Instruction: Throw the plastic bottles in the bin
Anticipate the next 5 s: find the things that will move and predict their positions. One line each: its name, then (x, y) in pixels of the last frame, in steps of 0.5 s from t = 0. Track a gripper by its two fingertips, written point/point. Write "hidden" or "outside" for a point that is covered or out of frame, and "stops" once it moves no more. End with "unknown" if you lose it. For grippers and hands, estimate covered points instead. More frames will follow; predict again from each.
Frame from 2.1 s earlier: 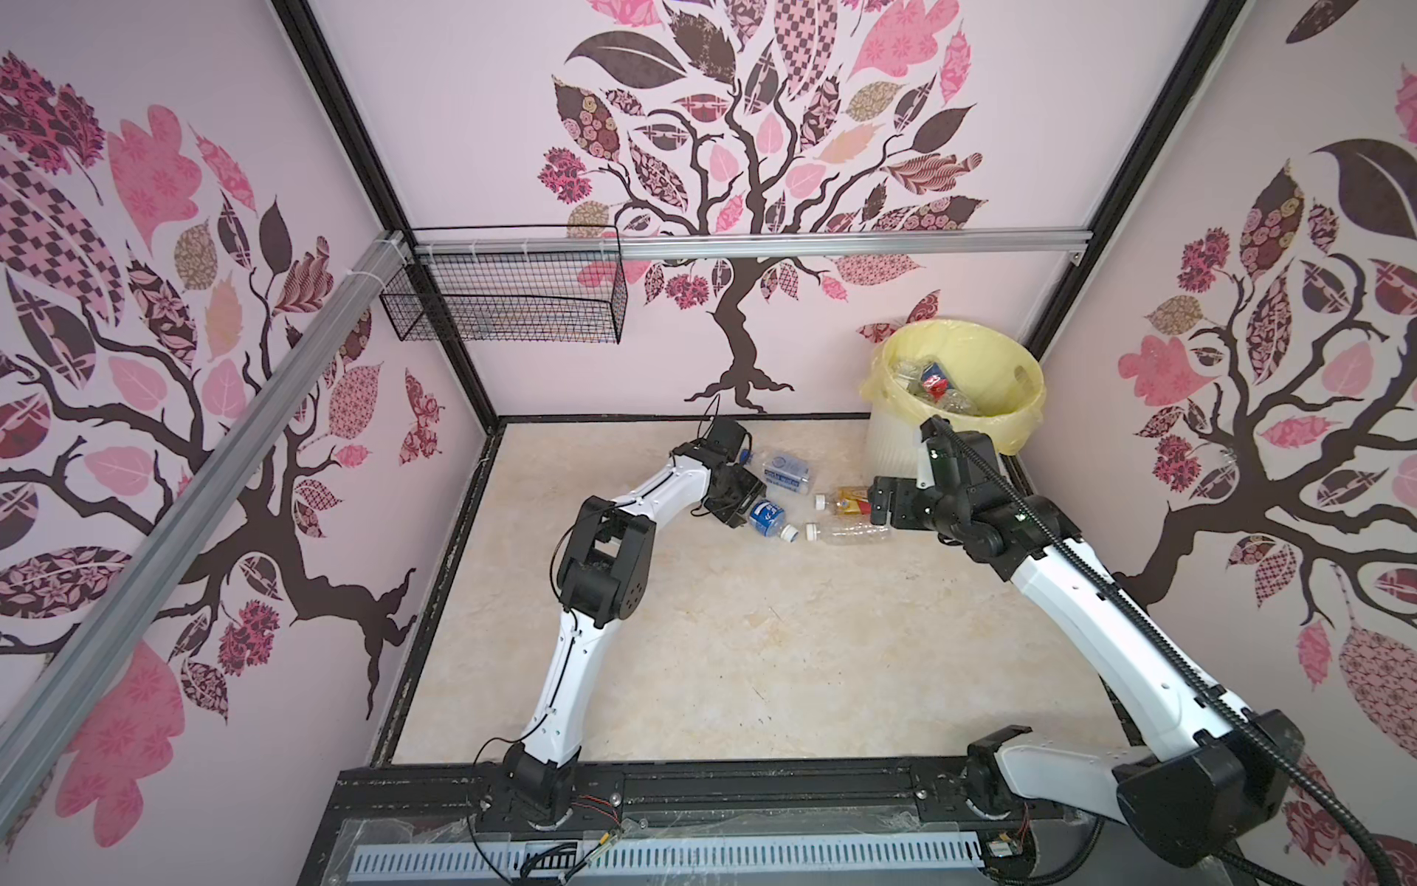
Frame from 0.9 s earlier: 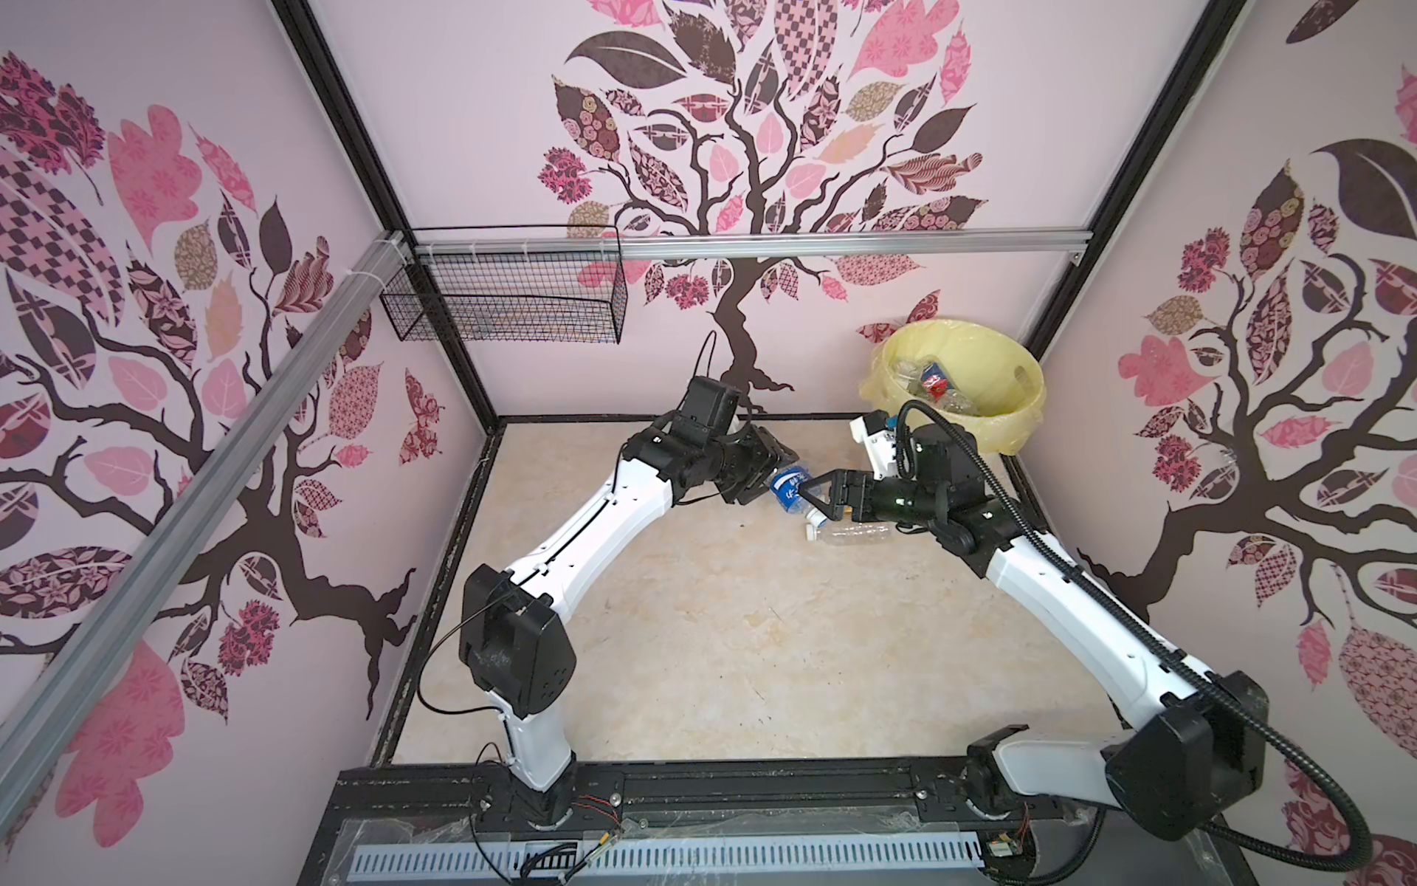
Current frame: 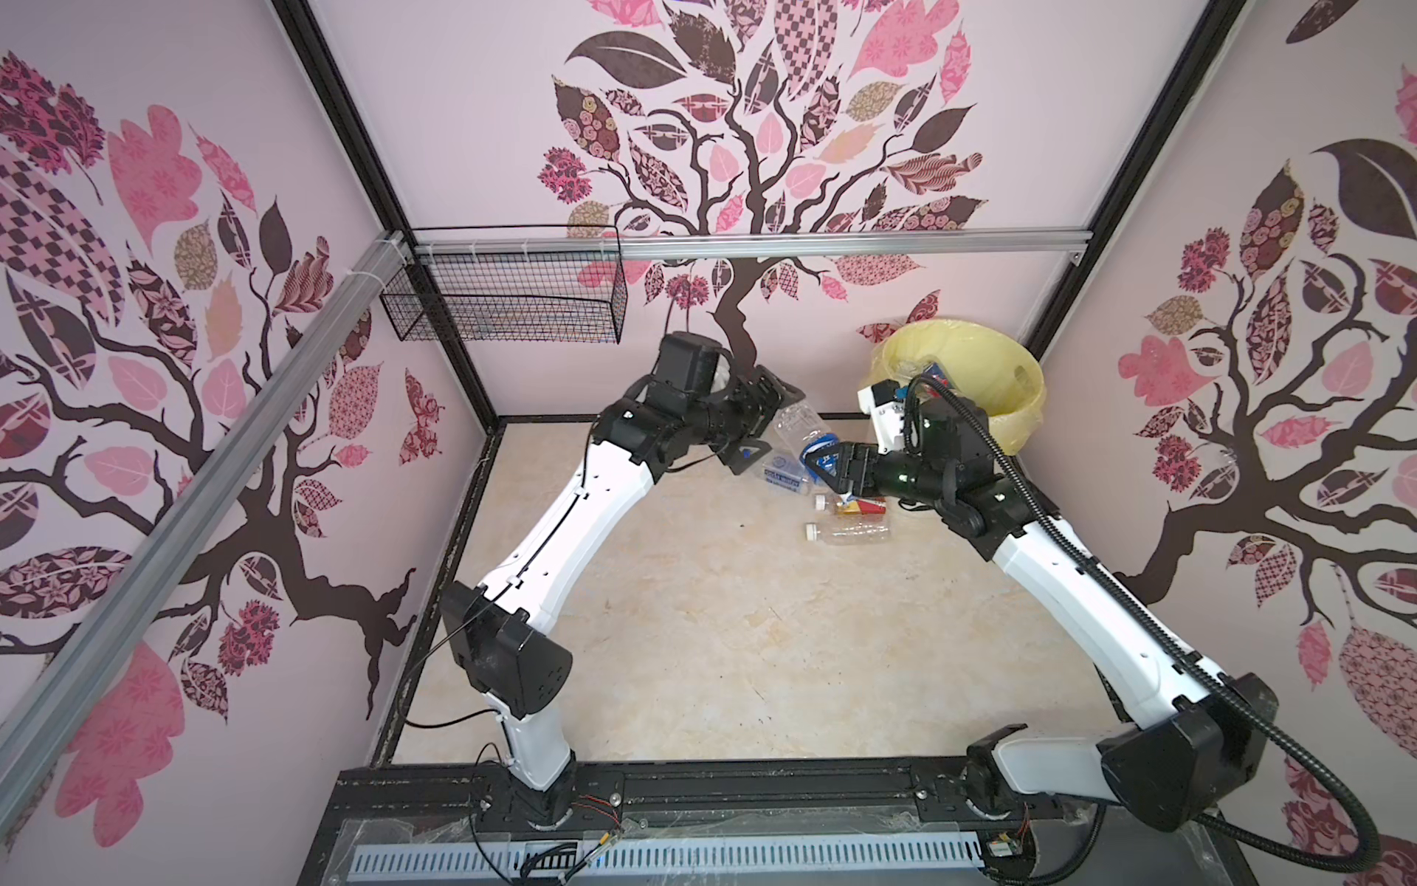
blue-label bottle with white cap: (808, 439) (954, 297) (936, 385) stops
clear bottle with white cap: (848, 532) (848, 532) (848, 532) (848, 532) (848, 532) (848, 532) (848, 532) (857, 532) (876, 540) (906, 499) (989, 345)
robot's left gripper: (771, 447)/(803, 397) (734, 400)/(766, 349) (728, 428)/(762, 379) (730, 439)/(764, 391) (734, 474)/(769, 428) (729, 494)/(766, 449) (730, 499)/(766, 454) (730, 501)/(765, 456) (727, 501)/(762, 455) (740, 497)/(777, 454) (789, 454)/(833, 418)
robot's right gripper: (806, 460)/(830, 460) (925, 320)/(966, 329) (937, 338)/(997, 353) (937, 337)/(1003, 354) (880, 497)/(936, 520) (854, 520)/(896, 555) (851, 520)/(885, 559) (848, 519)/(874, 552) (855, 532)/(872, 551) (870, 513)/(886, 527) (940, 367)/(963, 379)

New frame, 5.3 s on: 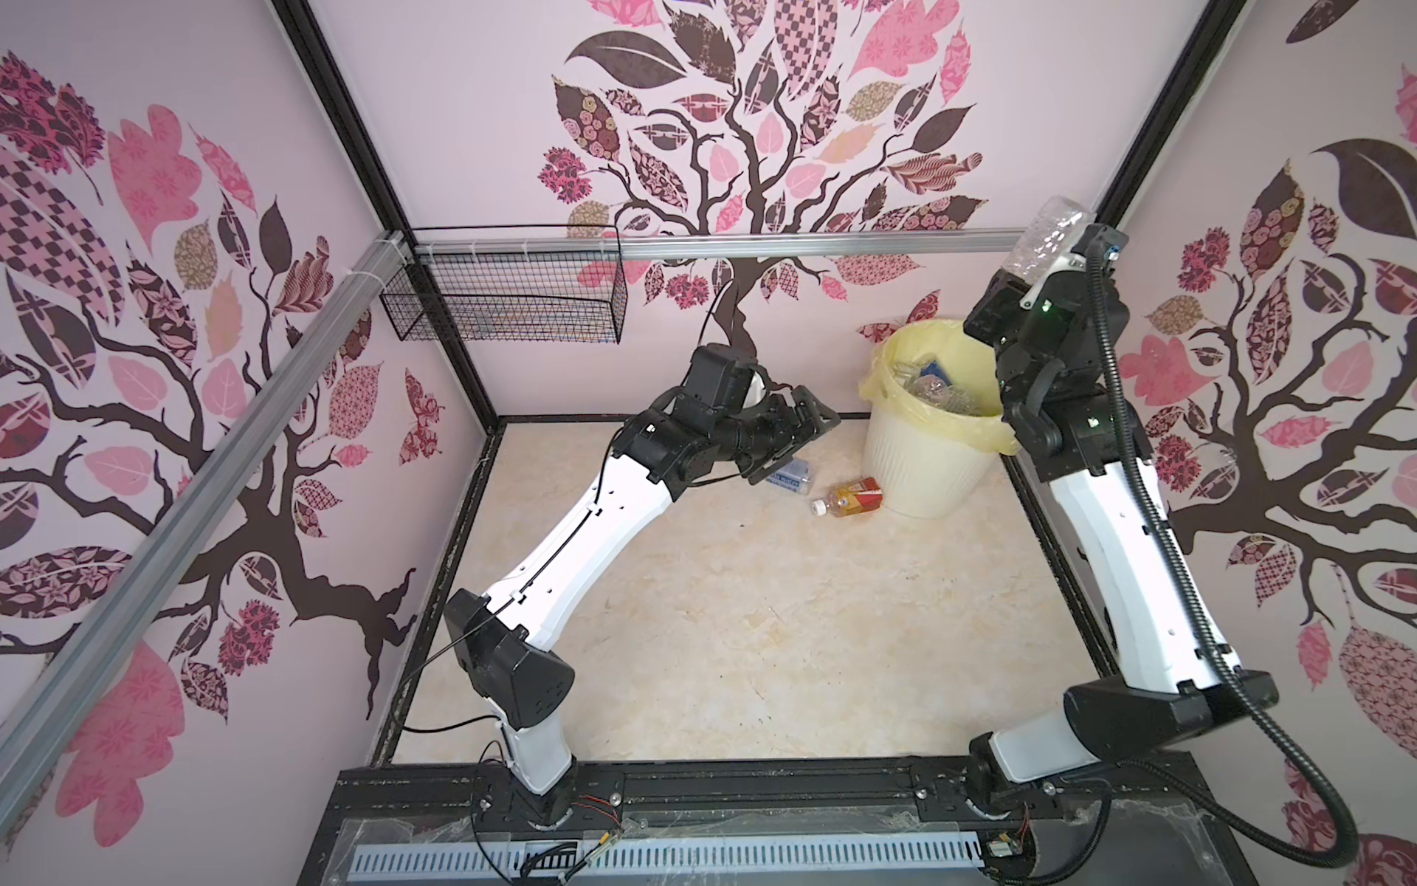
clear bottle with white cap: (1038, 253) (979, 367) hidden (968, 390) stops
clear bottle with blue cap: (777, 467) (777, 467) (777, 467) (777, 467) (777, 467) (789, 471) (803, 475) (815, 478) stops
robot's left gripper: (792, 455)/(838, 420) (768, 466)/(810, 430) (749, 460)/(787, 420) (743, 465)/(770, 425) (727, 435)/(750, 399) (742, 438)/(761, 405) (773, 471)/(796, 437) (741, 481)/(769, 443) (731, 536)/(767, 502) stops
robot's right gripper: (997, 274)/(1027, 289) (974, 297)/(1031, 325) (932, 304)/(995, 326) (881, 419)/(941, 430) (879, 448)/(938, 457) (872, 459)/(930, 467) (874, 468)/(932, 477) (857, 494)/(909, 512) (833, 484)/(878, 509) (831, 487)/(870, 511) (837, 502)/(869, 521)

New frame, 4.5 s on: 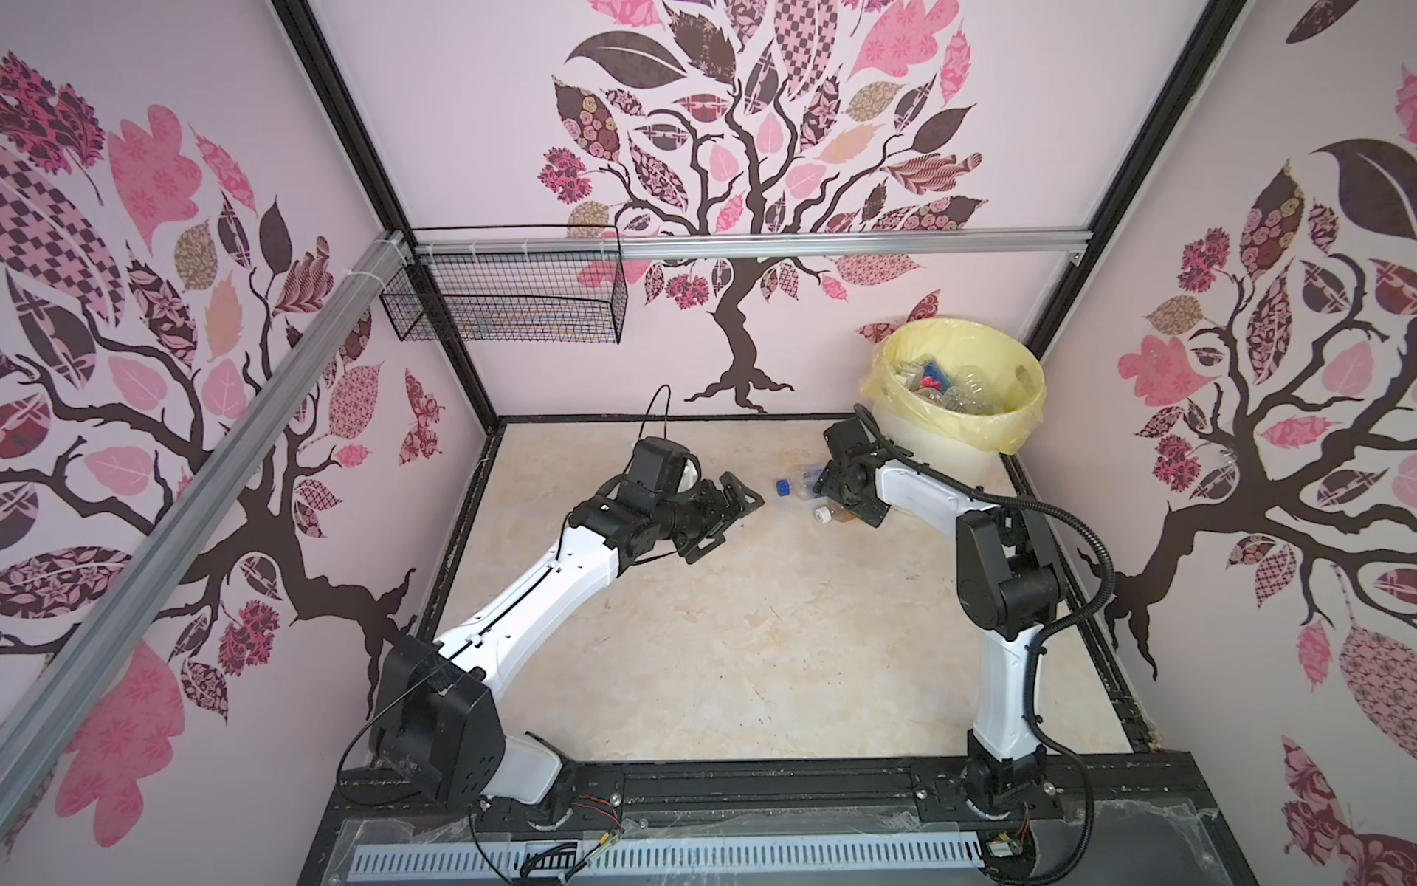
orange bottle with red label: (852, 503) (859, 507) hidden hidden hidden hidden (972, 361) stops
clear bottle with blue cap: (815, 478) (815, 478) (815, 478) (815, 478) (815, 478) (815, 478) (815, 478) (815, 478) (815, 478) (816, 478) (826, 397)
robot's left gripper: (726, 538)/(763, 503) (725, 543)/(763, 509) (724, 548)/(762, 514) (727, 516)/(765, 480) (729, 495)/(767, 459) (729, 496)/(767, 459) (705, 509)/(740, 468) (692, 523)/(726, 480) stops
robot's right gripper: (831, 487)/(870, 511) (837, 502)/(869, 521) (841, 515)/(867, 529) (827, 487)/(858, 496) (928, 274)/(967, 288) (909, 336)/(965, 353) (787, 406)/(842, 418) (796, 452)/(835, 484) (799, 455)/(829, 491) (797, 466)/(816, 488) (791, 430)/(818, 441)

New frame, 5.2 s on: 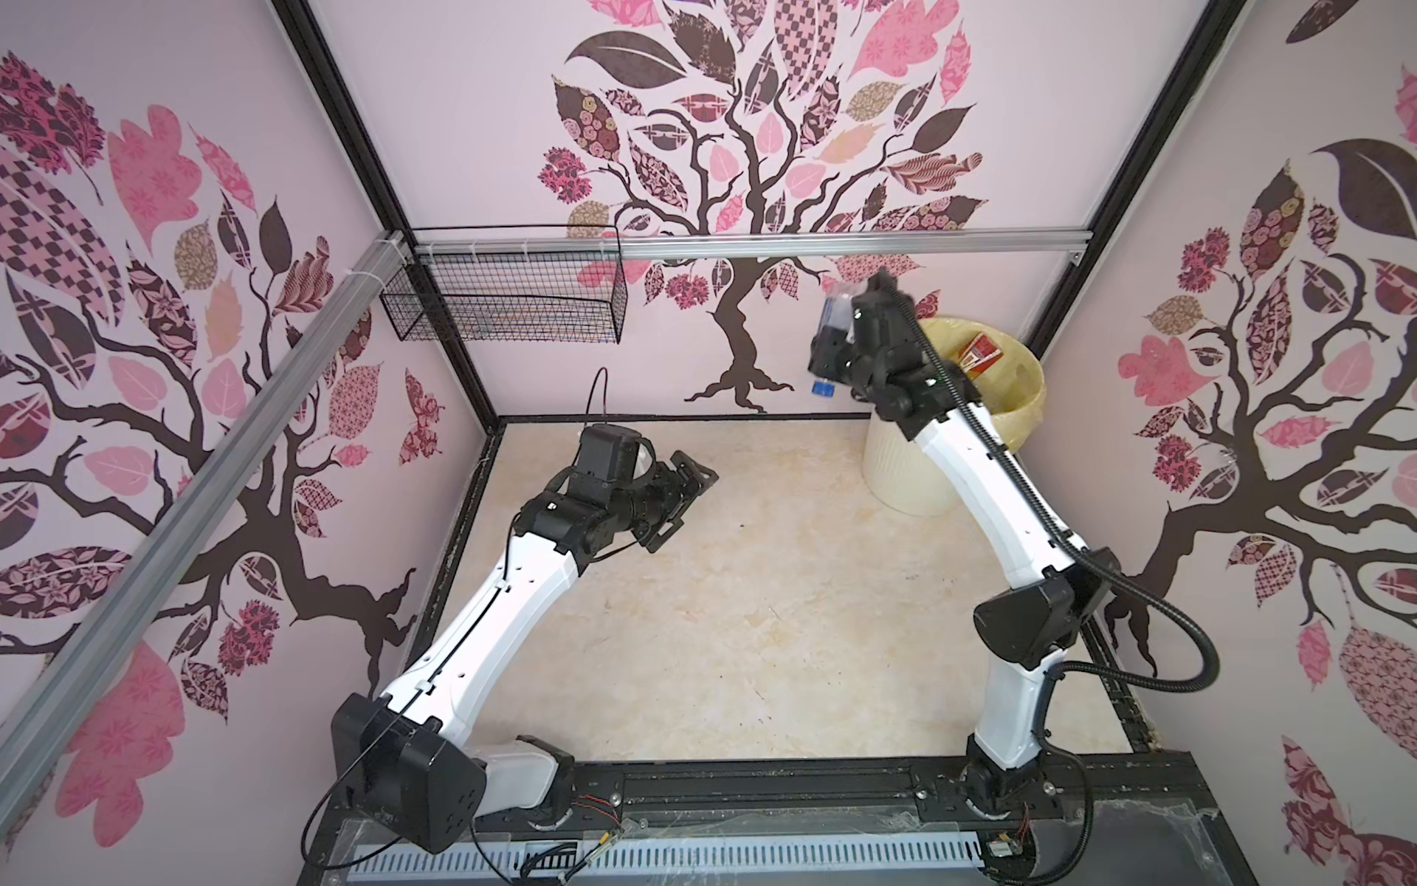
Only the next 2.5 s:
clear bottle with blue cap: (832, 343) hidden hidden (968, 392) stops
robot's left gripper: (684, 521)/(718, 479) (684, 520)/(718, 478) (655, 487)/(700, 456) (502, 554)/(558, 527) (520, 562)/(573, 544) (531, 542)/(583, 529)
robot's right gripper: (814, 345)/(844, 354) (926, 295)/(983, 320) (899, 300)/(961, 317) (862, 519)/(916, 522) (910, 530)/(965, 541) (919, 536)/(973, 547)

